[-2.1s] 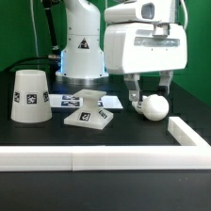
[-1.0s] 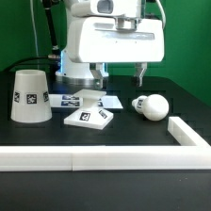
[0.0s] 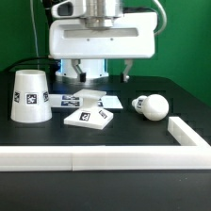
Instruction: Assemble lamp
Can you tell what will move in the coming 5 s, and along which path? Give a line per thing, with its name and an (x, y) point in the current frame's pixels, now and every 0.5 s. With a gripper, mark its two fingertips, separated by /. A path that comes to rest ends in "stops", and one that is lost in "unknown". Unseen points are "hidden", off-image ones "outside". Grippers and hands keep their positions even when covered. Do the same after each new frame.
white lamp base: (89, 111) (89, 111) (89, 111) (89, 111) (91, 111) (93, 112) (104, 117) (129, 126) (136, 128) (148, 134) (155, 137)
gripper: (87, 82)/(123, 82) (86, 83)/(120, 83) (76, 87)/(108, 89) (74, 96)/(106, 97) (79, 98)/(103, 99) (79, 98)/(103, 99) (88, 103)/(114, 104) (111, 113)/(140, 112) (122, 115)/(152, 113) (134, 121)/(164, 119) (149, 126)/(180, 123)

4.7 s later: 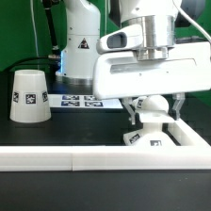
white lamp base: (153, 136) (157, 137) (161, 138) (164, 138) stops
gripper: (136, 123)/(167, 120) (148, 126)/(182, 123) (144, 120)/(183, 115) (147, 93)/(181, 90) (153, 90)/(185, 86) (154, 94)/(177, 90) (155, 95)/(177, 91) (154, 98)/(175, 92) (150, 95)/(172, 88) (144, 99)/(167, 92) (142, 106)/(164, 98)

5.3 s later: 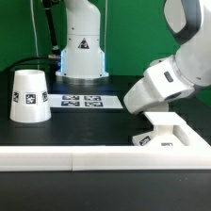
white light bulb: (152, 107) (151, 106) (149, 102) (145, 82) (140, 74) (134, 66) (136, 68) (138, 67) (138, 68) (148, 65) (162, 65)
gripper: (139, 112)/(162, 104) (140, 116)/(160, 109) (139, 115)/(158, 109) (133, 88)/(154, 81) (129, 84)/(151, 78) (120, 71)/(144, 66) (123, 71)/(148, 68) (122, 70)/(149, 69) (127, 64)/(153, 65) (131, 62)/(158, 64) (150, 60)/(178, 63)

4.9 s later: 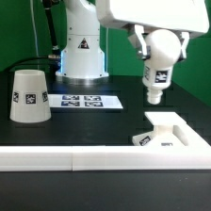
white lamp base: (164, 138) (164, 138) (164, 138) (163, 137) (161, 136) (158, 135) stops
white light bulb: (161, 63) (165, 70) (171, 77) (171, 82) (166, 84) (162, 87) (159, 88) stops
gripper: (146, 59)/(173, 61) (150, 63)/(177, 65) (155, 71)/(182, 73) (158, 79)/(184, 80) (155, 84)/(180, 85) (148, 83)/(175, 86) (147, 81)/(177, 83) (148, 66)/(177, 69) (142, 75)/(171, 75) (143, 80)/(172, 76) (143, 81)/(172, 78)

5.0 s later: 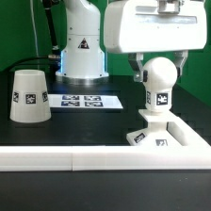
white lamp base: (158, 135) (160, 134) (162, 134) (163, 135) (163, 136) stops
white light bulb: (160, 88) (162, 88) (163, 88) (163, 89) (164, 89) (165, 90) (167, 90) stops
gripper: (143, 81)/(172, 78) (145, 81)/(171, 78) (146, 80)/(180, 79) (146, 80)/(181, 81) (149, 81)/(180, 82) (154, 81)/(178, 84) (155, 81)/(191, 83) (151, 85)/(194, 82) (151, 86)/(192, 82) (152, 85)/(180, 81) (158, 87)/(174, 83)

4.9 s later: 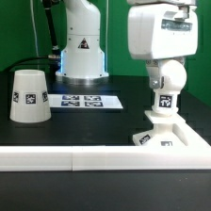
white light bulb: (167, 90) (167, 90) (167, 90) (167, 91) (167, 91) (167, 91) (166, 91) (166, 92) (168, 94) (170, 95) (170, 95)
gripper: (157, 87)/(176, 82) (165, 87)/(172, 83) (165, 87)/(171, 83) (157, 86)/(179, 84) (152, 86)/(183, 85) (148, 85)/(183, 85) (148, 84)/(182, 86) (153, 85)/(181, 88) (154, 85)/(188, 88) (155, 88)/(199, 86) (154, 90)/(196, 86)

